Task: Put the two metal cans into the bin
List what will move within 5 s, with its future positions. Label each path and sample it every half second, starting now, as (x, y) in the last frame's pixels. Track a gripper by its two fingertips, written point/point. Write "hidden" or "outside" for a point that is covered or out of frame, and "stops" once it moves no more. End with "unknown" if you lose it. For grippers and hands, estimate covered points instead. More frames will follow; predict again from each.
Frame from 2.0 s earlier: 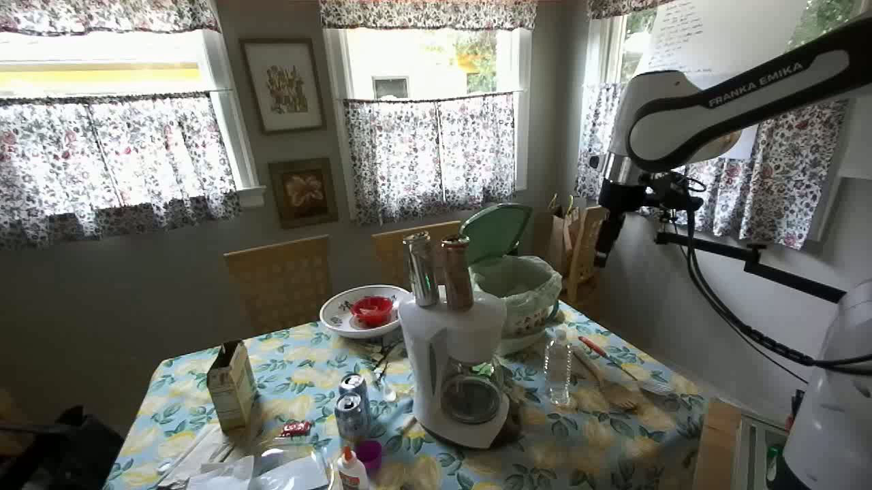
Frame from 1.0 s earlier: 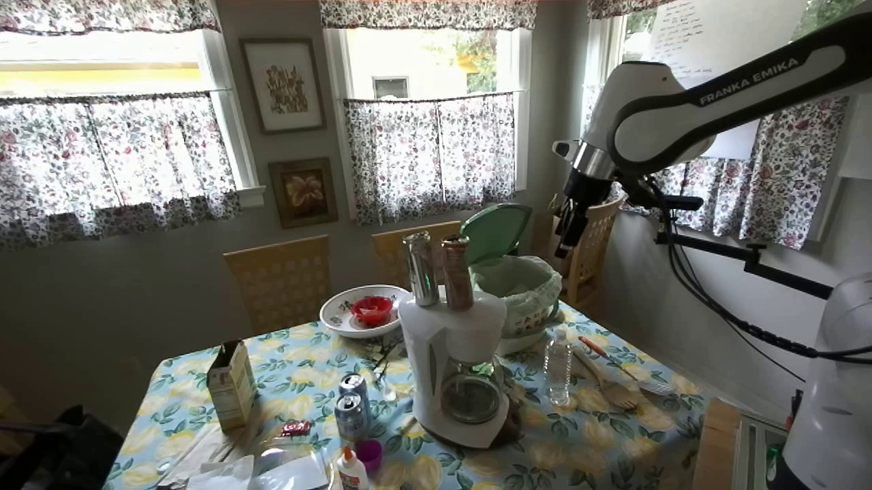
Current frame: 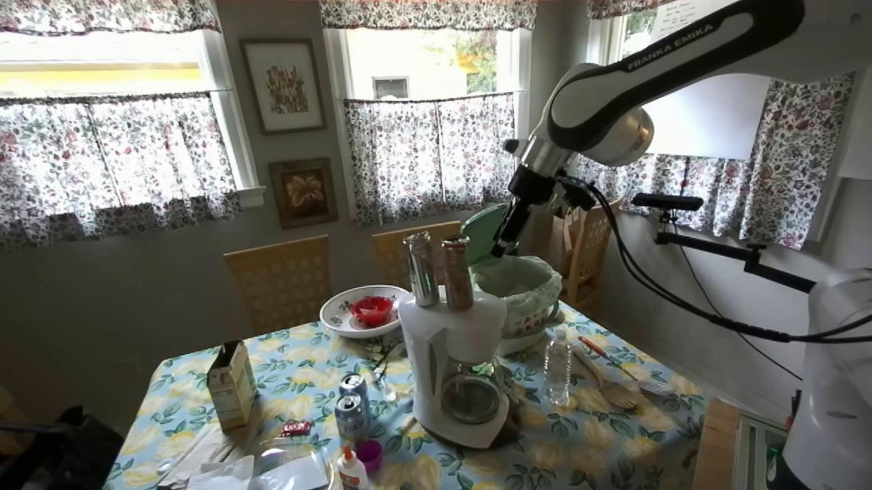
copper-colored can: (456, 274) (456, 274) (456, 275) (456, 275) (452, 275) (447, 275) (448, 278) (456, 284) (475, 274) (498, 256) (522, 238)
gripper: (498, 242)/(496, 255) (479, 248)/(479, 262) (465, 249)/(468, 263) (461, 256)/(463, 267) (461, 261)/(462, 263) (463, 260)/(463, 261) (463, 261)/(463, 262) (469, 265)/(469, 266) (490, 264)/(491, 265) (516, 247)/(517, 247) (538, 226)/(538, 226)

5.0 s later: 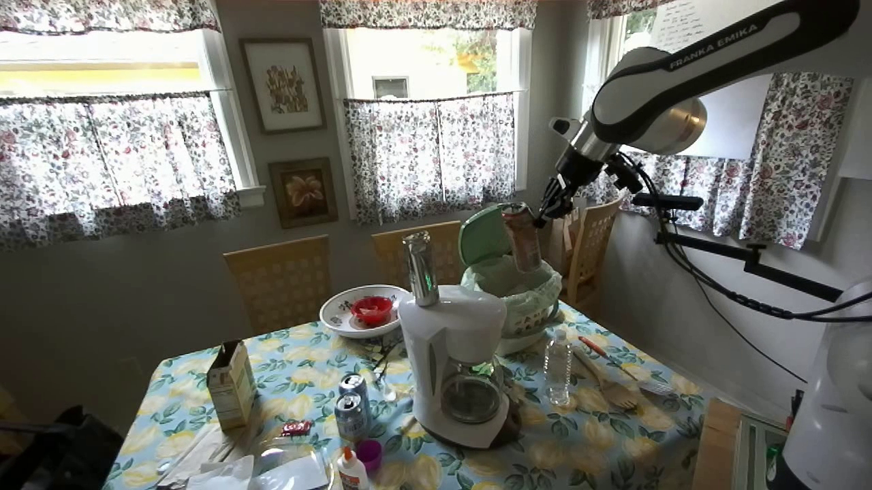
gripper: (538, 226)/(538, 226) (547, 217)/(547, 218) (545, 220)/(545, 221) (537, 222)/(537, 223) (535, 222)/(535, 222) (528, 218)/(528, 224) (520, 208)/(522, 228) (497, 215)/(504, 237) (472, 221)/(480, 240) (453, 229)/(462, 247) (440, 241)/(451, 258)

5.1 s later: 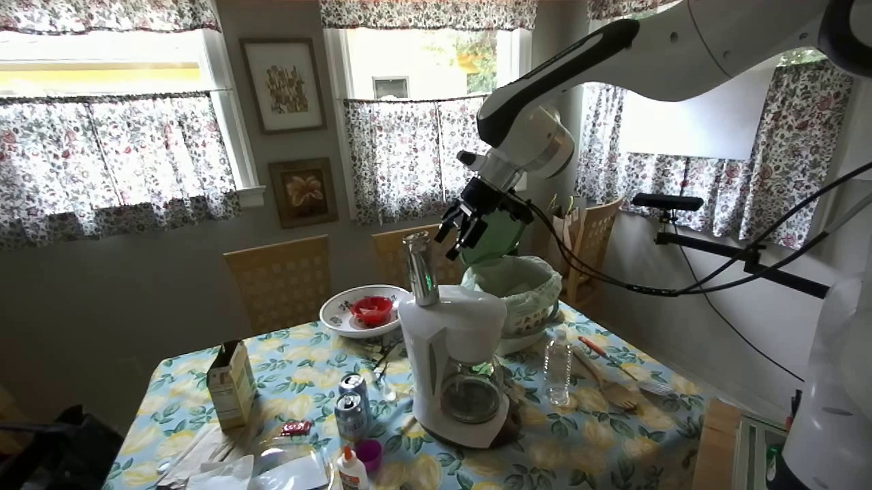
silver can: (421, 270) (421, 270) (421, 270) (419, 270) (416, 268) (421, 261) (447, 246) (482, 238) (515, 241) (527, 242) (525, 243)
gripper: (439, 243)/(450, 259) (427, 246)/(439, 263) (417, 250)/(431, 267) (410, 257)/(425, 274) (410, 264)/(418, 273) (416, 261)/(420, 266) (439, 242)/(442, 246) (486, 236)/(490, 240) (515, 239)/(518, 244) (523, 239)/(526, 245) (525, 245)/(527, 250)

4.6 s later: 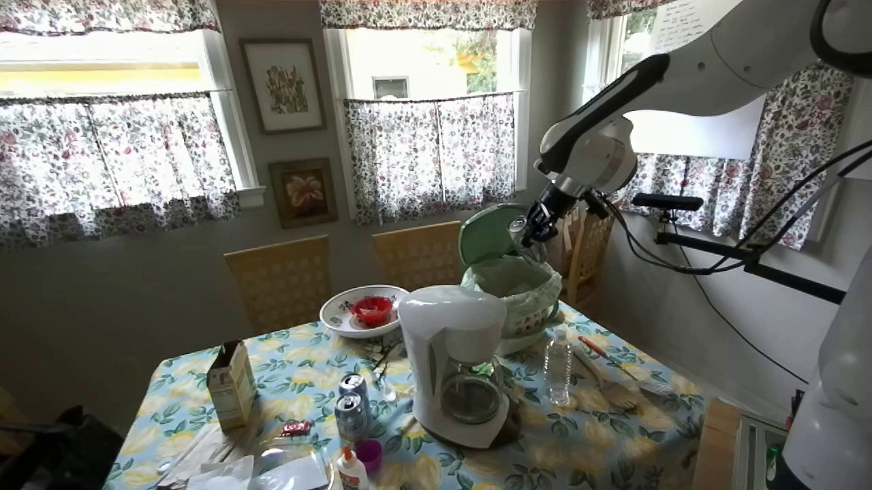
silver can: (529, 242) (524, 243) (519, 244) (499, 282) hidden hidden hidden hidden hidden hidden hidden
gripper: (525, 241)/(527, 246) (524, 244)/(526, 250) (517, 243)/(519, 248) (506, 235)/(513, 251) (503, 228)/(512, 249) (512, 219)/(522, 237) (514, 192)/(523, 212) (522, 186)/(531, 206) (517, 187)/(526, 209) (508, 186)/(514, 210) (502, 189)/(510, 212)

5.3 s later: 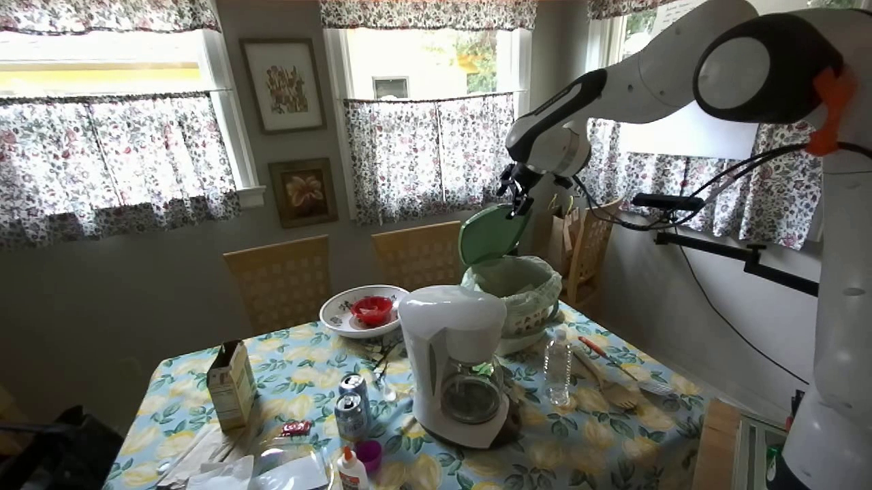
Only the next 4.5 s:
green bin lid: (493, 234) (493, 234) (493, 234) (493, 234) (494, 234) (501, 241) (509, 267) (512, 279) stops
gripper: (500, 196)/(509, 218) (500, 202)/(511, 221) (502, 199)/(515, 216) (501, 203)/(513, 220) (498, 206)/(510, 224) (505, 218)/(520, 233) (513, 223)/(529, 234) (517, 218)/(524, 231) (531, 227)/(525, 239) (544, 219)/(534, 230)

